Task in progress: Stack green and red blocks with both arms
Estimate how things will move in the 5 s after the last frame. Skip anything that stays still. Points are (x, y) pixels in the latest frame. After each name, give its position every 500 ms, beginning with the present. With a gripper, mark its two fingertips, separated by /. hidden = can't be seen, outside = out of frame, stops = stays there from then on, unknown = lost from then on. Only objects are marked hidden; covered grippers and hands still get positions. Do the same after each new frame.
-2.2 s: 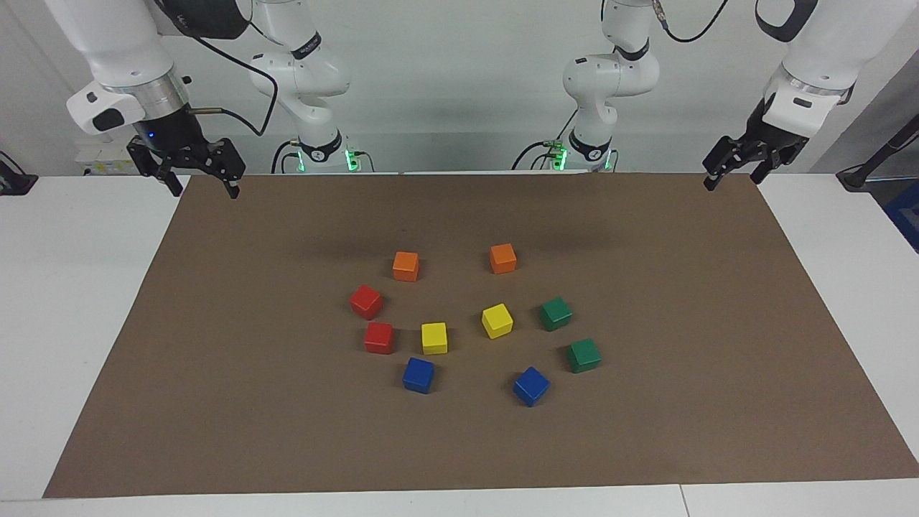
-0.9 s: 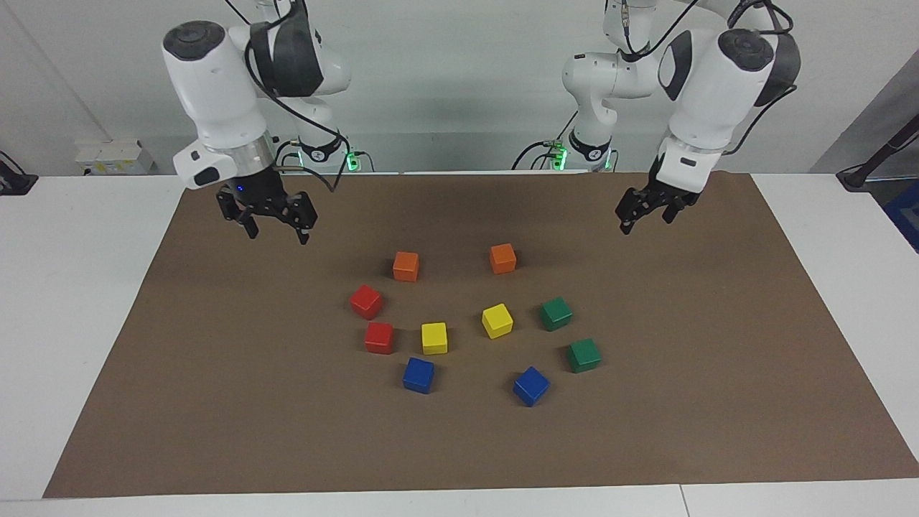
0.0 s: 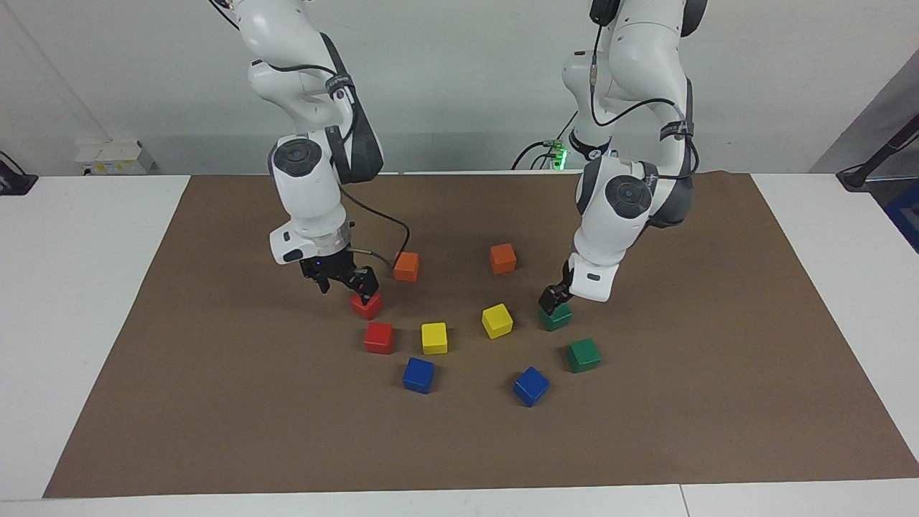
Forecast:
red block: (366, 302) (366, 302) (366, 302) (366, 302) (365, 303) (363, 303) (337, 306) (262, 319) (249, 318) (239, 317) (240, 317)
green block: (556, 313) (556, 313) (556, 315) (561, 317) (671, 302) (721, 302) (725, 304) (719, 303) stops
robot's left gripper: (551, 314)/(582, 296) (547, 324)/(577, 306) (541, 325)/(567, 310) (548, 324)/(566, 314) (658, 304)/(678, 298) (708, 303)/(728, 300) (713, 306)/(733, 302) (708, 305)/(729, 303) (708, 305)/(729, 303) (706, 303)/(743, 301) (704, 305)/(744, 301)
robot's right gripper: (328, 291)/(365, 303) (338, 288)/(373, 302) (350, 290)/(383, 304) (349, 291)/(382, 305) (345, 293)/(377, 306) (346, 293)/(379, 306) (334, 305)/(354, 310) (239, 321)/(264, 320) (223, 322)/(248, 319) stops

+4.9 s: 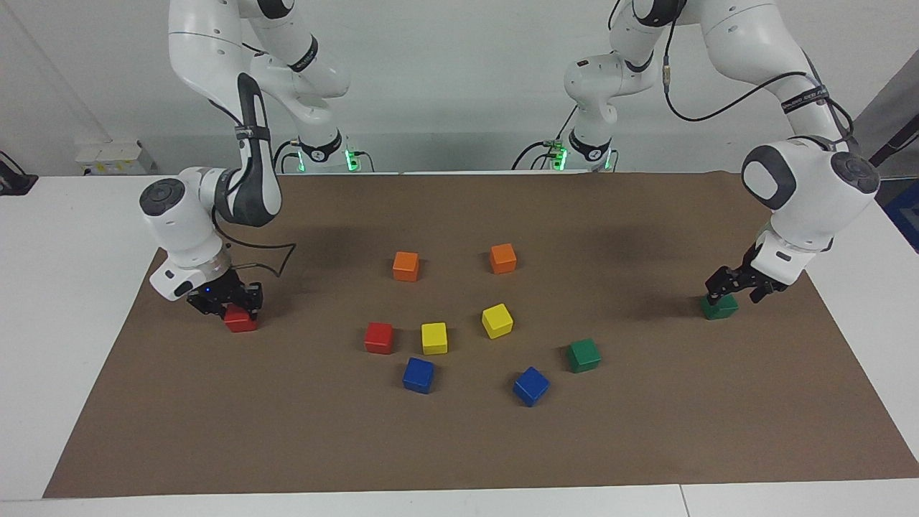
red block: (379, 337) (379, 337) (379, 337) (379, 337) (379, 337) (379, 337) (379, 337) (379, 337) (379, 337) (369, 337) (306, 317)
green block: (583, 355) (583, 355) (583, 355) (583, 355) (583, 355) (588, 356) (620, 346) (707, 309) (739, 290) stops
robot's left gripper: (714, 302)/(754, 299) (633, 321)/(673, 315) (579, 347)/(618, 338) (576, 361)/(614, 351) (571, 369)/(609, 360) (576, 370)/(598, 364) (608, 363)/(630, 355) (700, 317)/(724, 314) (723, 301)/(746, 301) stops
robot's right gripper: (229, 320)/(253, 318) (216, 319)/(258, 315) (224, 296)/(271, 298) (314, 305)/(358, 314) (335, 325)/(377, 335) (355, 329)/(397, 335) (353, 329)/(394, 334) (356, 331)/(397, 336) (358, 336)/(398, 341) (364, 340)/(394, 343) (293, 327)/(319, 328)

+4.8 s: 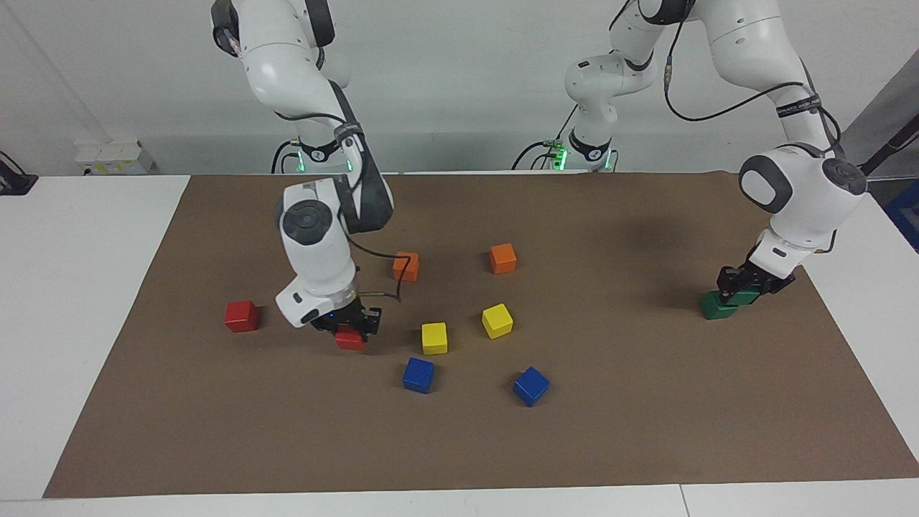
red block: (350, 335) (222, 284) (198, 287) (216, 296) (228, 303) stops
robot's left gripper: (728, 300)/(750, 300) (721, 305)/(743, 305) (720, 305)/(744, 305) (714, 302)/(753, 303) (734, 291)/(776, 291) (740, 256)/(782, 253) (728, 208)/(769, 203) (724, 192)/(765, 187) (712, 194)/(756, 188) stops
robot's right gripper: (341, 337)/(365, 339) (214, 288)/(243, 287) (188, 291)/(216, 288) (209, 302)/(236, 298) (220, 307)/(245, 303) (216, 310)/(242, 306) (218, 309)/(243, 306) (220, 308)/(244, 306) (221, 310)/(246, 308) (221, 310)/(246, 308) (212, 309)/(252, 305)

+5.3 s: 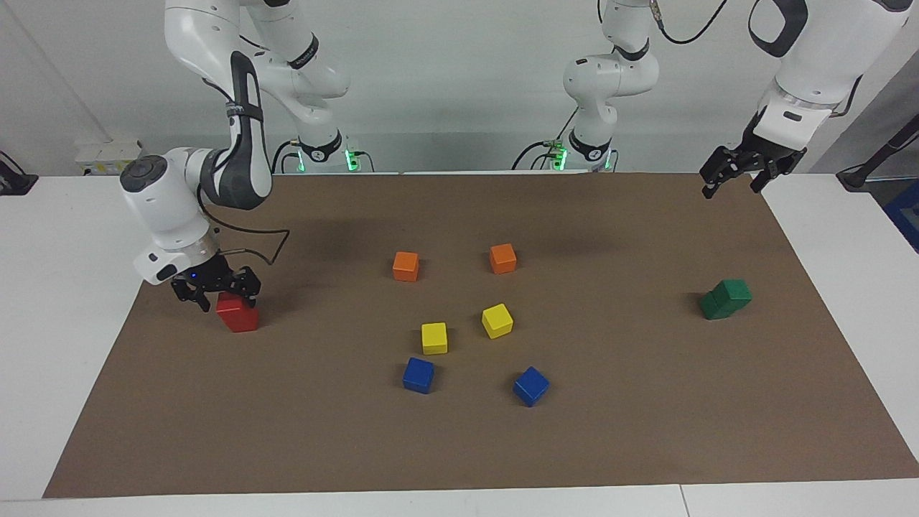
robot's right gripper: (209, 309)/(251, 305) (186, 287)/(233, 284) (198, 245)/(247, 241) (201, 210)/(253, 206) (195, 201)/(248, 197) (182, 195)/(235, 192) (177, 196)/(230, 193) (165, 195)/(219, 195) (168, 197)/(221, 197) (170, 198)/(223, 198) (176, 197)/(229, 197)

